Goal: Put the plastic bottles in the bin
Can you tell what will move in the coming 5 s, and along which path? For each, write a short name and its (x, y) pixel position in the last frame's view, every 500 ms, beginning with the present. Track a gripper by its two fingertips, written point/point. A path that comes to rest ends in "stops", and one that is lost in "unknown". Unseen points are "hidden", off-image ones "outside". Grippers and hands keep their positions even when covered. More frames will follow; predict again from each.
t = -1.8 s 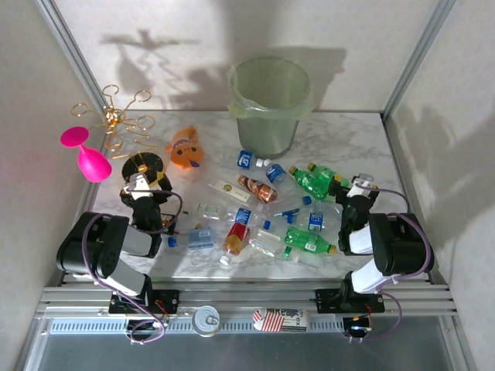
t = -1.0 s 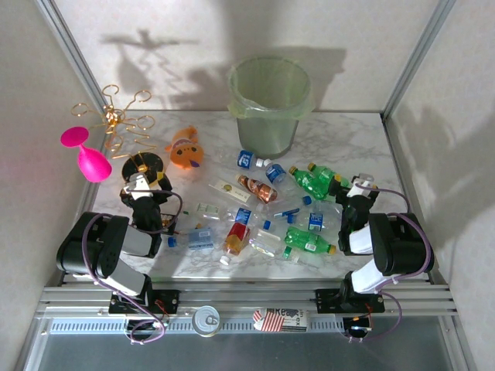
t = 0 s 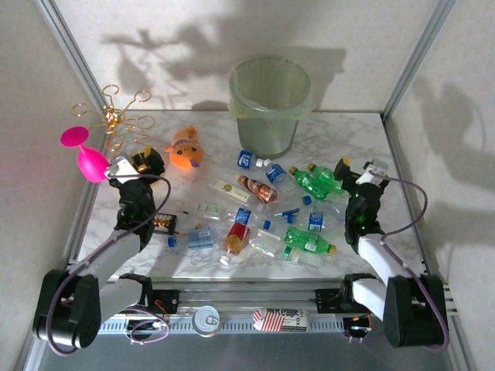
clear bottle with dark blue label and blue cap: (316, 222) (316, 222) (316, 222) (315, 222) (310, 220) (308, 218) (305, 213) (308, 178) (308, 111) (293, 80) (276, 88)
robot's left gripper: (120, 163)/(146, 149) (156, 166)/(176, 154) (208, 179)/(229, 173) (215, 182)/(236, 177) (209, 183)/(231, 176) (201, 182)/(223, 175) (194, 182)/(217, 174) (168, 173)/(188, 160) (160, 178)/(180, 165) (163, 183)/(182, 171) (164, 190)/(182, 177)
robot's right gripper: (348, 159)/(375, 170) (327, 167)/(350, 179) (324, 199)/(341, 218) (322, 211)/(332, 230) (318, 207)/(327, 227) (312, 206)/(321, 225) (313, 206)/(320, 221) (317, 169)/(325, 181) (319, 89)/(331, 99) (298, 59)/(310, 67) (275, 67)/(290, 73)

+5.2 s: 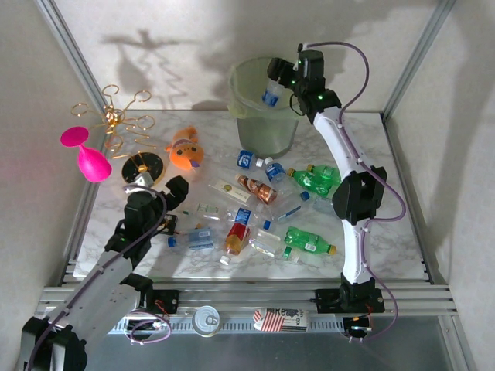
clear bottle with light blue label: (196, 239) (196, 239) (196, 239) (196, 239) (196, 239) (196, 238) (205, 220) (206, 220) (206, 222) (207, 226) (198, 211)
clear bottle with green and white label: (203, 209) (203, 209) (203, 209) (203, 209) (203, 209) (203, 209) (201, 198) stops
robot's left gripper: (164, 191)/(181, 178) (165, 194)/(181, 180) (173, 197)/(190, 182) (177, 224)/(194, 206) (176, 239)/(194, 220) (176, 266)/(186, 238) (188, 247)/(195, 220) (190, 235)/(198, 208) (193, 235)/(202, 209) (193, 235)/(200, 217) (183, 213)/(188, 199)
robot's right gripper: (274, 64)/(294, 72) (281, 61)/(305, 68) (288, 120)/(314, 124) (289, 149)/(314, 154) (295, 159)/(320, 164) (297, 166)/(323, 171) (298, 165)/(323, 171) (298, 167)/(324, 172) (300, 166)/(326, 172) (300, 167)/(327, 173) (295, 170)/(321, 176)

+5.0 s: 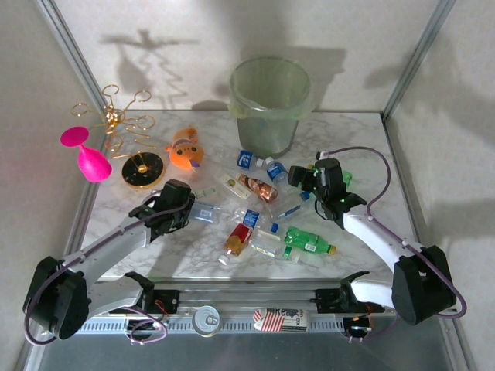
clear bottle with light blue label: (198, 211) (210, 150) (243, 90) (263, 69) hidden hidden hidden hidden hidden hidden hidden
robot's left gripper: (183, 212)/(188, 198) (191, 145)/(198, 133) (222, 67)/(234, 58) (250, 68)/(264, 62) (245, 76)/(273, 68) (238, 87)/(269, 85) (229, 172)/(251, 170) (211, 178)/(233, 172) (203, 180)/(226, 174) (200, 180)/(223, 173) (190, 184)/(212, 173)
robot's right gripper: (295, 170)/(320, 176) (292, 174)/(317, 180) (293, 176)/(317, 183) (295, 175)/(319, 182) (297, 174)/(321, 182) (307, 177)/(331, 188) (320, 192)/(340, 210) (333, 194)/(343, 219) (336, 198)/(340, 223) (337, 204)/(339, 223) (340, 203)/(342, 215)

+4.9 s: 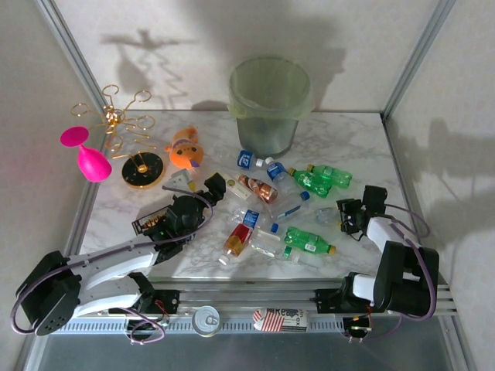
unlabelled clear bottle with white cap: (343, 216) (356, 166) (322, 94) (279, 64) (271, 80) hidden hidden hidden hidden hidden hidden
robot's left gripper: (194, 182)/(216, 173) (177, 187)/(195, 173) (177, 188)/(194, 173) (161, 199)/(176, 184) (151, 206)/(164, 189) (153, 205)/(169, 189) (161, 179)/(185, 169) (170, 180)/(195, 170) (179, 185)/(201, 175) (192, 193)/(214, 185) (198, 200)/(222, 194)
robot's right gripper: (338, 207)/(340, 219) (354, 160)/(359, 170) (313, 91)/(324, 96) (273, 61)/(285, 64) (263, 83)/(277, 84) (257, 80)/(280, 82) (269, 85)/(298, 85) (283, 158)/(308, 160) (284, 164)/(306, 168) stops

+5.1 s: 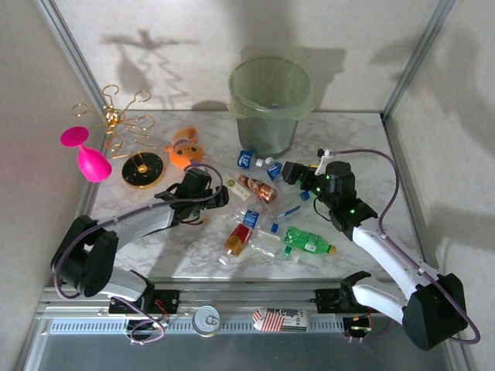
clear bottle with green and white label: (203, 205) (207, 206) (207, 206) (207, 206) (210, 206) (213, 203) (208, 184) (199, 156) (226, 95) (259, 76) (263, 90)
robot's left gripper: (197, 198)/(223, 194) (200, 200)/(226, 199) (194, 209)/(221, 206) (202, 219)/(221, 199) (203, 221)/(216, 197) (206, 215)/(215, 195) (205, 205)/(211, 189) (187, 162)/(195, 148) (217, 93)/(230, 84) (251, 71)/(266, 67) (250, 83)/(275, 77)
robot's right gripper: (286, 164)/(309, 167) (288, 164)/(311, 168) (287, 165)/(311, 169) (288, 168)/(311, 172) (295, 172)/(319, 176) (296, 173)/(321, 176) (296, 173)/(321, 177) (293, 174)/(318, 177) (292, 176)/(316, 180) (295, 177)/(318, 181) (295, 178)/(319, 183)

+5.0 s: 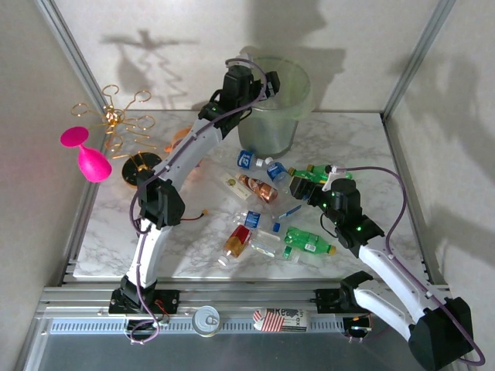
clear bottle with blue cap and narrow label: (286, 206) (286, 206) (286, 206) (286, 206) (286, 206) (288, 208) (289, 208) (288, 200) (287, 171) (286, 128) (286, 86)
robot's left gripper: (250, 83)/(274, 77) (253, 88)/(281, 85) (216, 138)/(242, 135) (194, 184)/(217, 176) (191, 186)/(212, 177) (186, 186)/(208, 176) (183, 186)/(204, 174) (181, 187)/(200, 175) (172, 184)/(191, 170) (175, 187)/(194, 174) (180, 190)/(200, 178)
robot's right gripper: (295, 178)/(319, 183) (297, 184)/(322, 190) (288, 179)/(313, 183) (286, 192)/(307, 205) (277, 196)/(295, 212) (280, 198)/(295, 213) (283, 200)/(294, 212) (282, 193)/(292, 203) (283, 186)/(294, 194) (286, 136)/(300, 141) (279, 83)/(294, 86)

